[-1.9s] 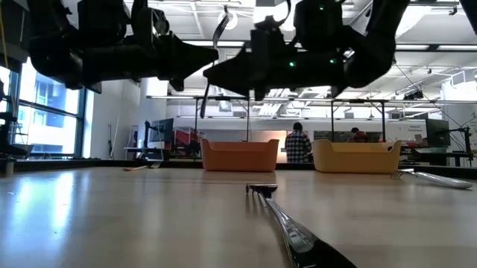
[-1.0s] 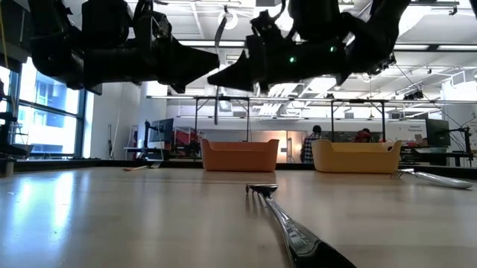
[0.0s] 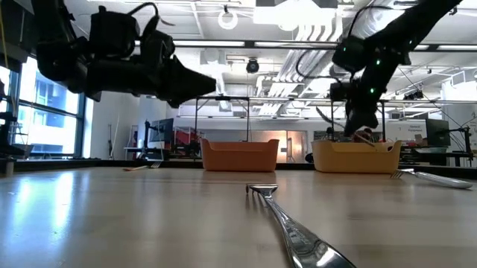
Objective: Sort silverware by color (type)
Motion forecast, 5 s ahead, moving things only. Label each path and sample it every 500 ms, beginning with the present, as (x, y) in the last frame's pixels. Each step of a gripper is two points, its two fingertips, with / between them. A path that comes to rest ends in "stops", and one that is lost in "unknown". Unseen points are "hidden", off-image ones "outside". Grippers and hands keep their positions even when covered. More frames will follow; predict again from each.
silver metal fork: (345, 129) (359, 147) hidden hidden hidden hidden hidden hidden hidden hidden hidden
slim metal fork: (142, 167) (142, 167) (142, 167) (140, 167) (136, 167) (138, 167) (139, 167) (149, 160) (177, 115) (208, 61) (226, 47)
robot's left gripper: (216, 88)/(216, 84) (192, 125)/(194, 123) (163, 147)/(167, 146) (147, 163)/(155, 164) (141, 160)/(148, 163) (140, 160)/(147, 162) (141, 168)/(144, 169) (152, 158)/(152, 158) (187, 111)/(187, 111) (210, 51)/(210, 51) (237, 44)/(237, 44)
robot's right gripper: (344, 134)/(344, 134) (356, 154)/(356, 154) (355, 155)/(355, 151) (349, 120)/(349, 119) (327, 88)/(327, 88) (321, 93)/(321, 93) (321, 94)/(321, 94) (324, 99)/(324, 99) (316, 105)/(316, 105) (293, 55)/(291, 61) (246, 59)/(246, 67)

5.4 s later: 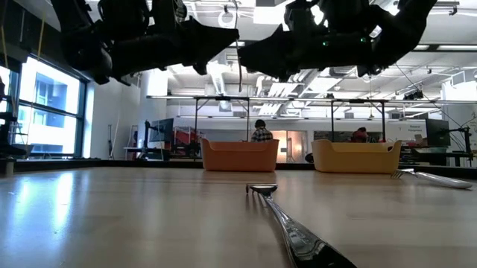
slim metal fork: (238, 44) (244, 44) (244, 46) (256, 43) (367, 57) (471, 44) hidden hidden hidden hidden hidden
robot's left gripper: (239, 34)/(239, 34) (244, 31)/(244, 31) (245, 46)/(245, 44) (243, 67)/(242, 65) (241, 76)/(241, 74) (241, 79)/(241, 78) (241, 82)/(240, 81) (241, 82)/(240, 81) (231, 101)/(229, 101) (213, 95)/(202, 94) (248, 155)/(225, 172)
robot's right gripper: (238, 52)/(239, 60) (238, 53)/(238, 56) (239, 58)/(239, 58) (254, 50)/(254, 51) (346, 52)/(346, 52) outside outside outside outside outside (467, 80)/(467, 80)

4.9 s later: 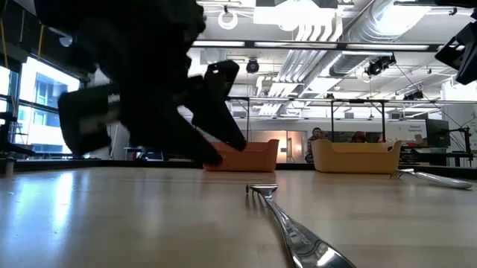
silver metal fork: (291, 226) (291, 226) (298, 228) (352, 215) (334, 192) (317, 189) (313, 189) (312, 171) (310, 148) (300, 141) (292, 135)
robot's left gripper: (243, 145)/(221, 160) (260, 179)/(237, 197) (274, 183)/(253, 201) (266, 190)/(265, 191) (254, 162)/(254, 162) (239, 181)/(238, 181) (246, 176)/(242, 178) (250, 170)/(249, 170) (260, 152)/(260, 152) (252, 131)/(252, 131) (248, 136)/(248, 136)
robot's right gripper: (468, 80)/(468, 80) (467, 80)/(467, 80) (465, 77)/(465, 77) (460, 75)/(460, 75) (456, 75)/(456, 75) (451, 74)/(451, 74) (451, 74)/(451, 74) (446, 74)/(446, 74) (355, 83)/(354, 88) (321, 121)/(321, 127) (329, 128)/(328, 132)

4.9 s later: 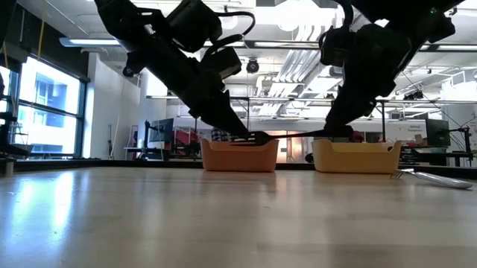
silver metal fork: (292, 136) (293, 135) (294, 134) (290, 160) (287, 177) (287, 177) (291, 177) (318, 142) (339, 130) (353, 135) (356, 147)
robot's left gripper: (248, 136)/(248, 136) (250, 134)/(250, 134) (250, 133)/(250, 133) (247, 128)/(248, 128) (219, 144)/(219, 145) (195, 121)/(194, 120) stops
robot's right gripper: (327, 123)/(326, 129) (331, 132)/(331, 132) (333, 133)/(332, 134) (332, 135)/(332, 135) (303, 138)/(303, 140) (277, 173)/(278, 171) (287, 188)/(287, 188) (312, 149)/(312, 149) (345, 107)/(345, 107) (346, 135)/(346, 135) (351, 148)/(351, 148)

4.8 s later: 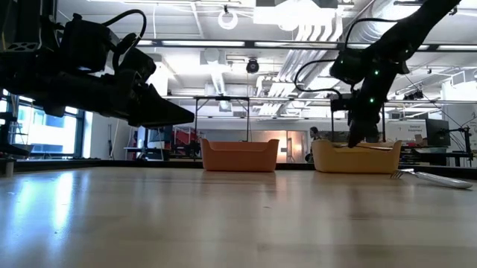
white-handled fork: (432, 178) (432, 178) (432, 178) (432, 178) (432, 178) (432, 178) (432, 178) (432, 178) (432, 178) (405, 175) (374, 173)
robot's right gripper: (350, 145)/(350, 145) (347, 141)/(347, 141) (346, 143)/(346, 143) (348, 157)/(348, 156) (349, 140)/(353, 138) (376, 127)/(377, 127) (397, 135)/(397, 135) (417, 156)/(418, 156) (407, 166)/(419, 164) (375, 180)/(379, 179) (328, 150)/(328, 150)

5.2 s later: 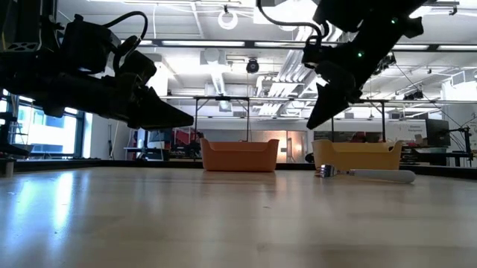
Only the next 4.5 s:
white-handled fork: (365, 173) (361, 173) (345, 169) (285, 145) (244, 135) (244, 108) hidden hidden hidden hidden
robot's left gripper: (194, 123)/(194, 122) (194, 124)/(194, 123) (194, 124)/(193, 123) (195, 122)/(195, 121) (196, 123)/(196, 122) (196, 124)/(196, 123) (196, 124)/(196, 123) (195, 127)/(195, 127) (193, 134)/(192, 133) (192, 125)/(192, 125)
robot's right gripper: (308, 129)/(308, 129) (327, 162)/(332, 160) (309, 178)/(310, 177) (269, 140)/(269, 140) (232, 111)/(232, 111) (231, 88)/(231, 88) (240, 133)/(240, 133) (240, 137)/(240, 137) (248, 145)/(248, 145) (260, 105)/(260, 105)

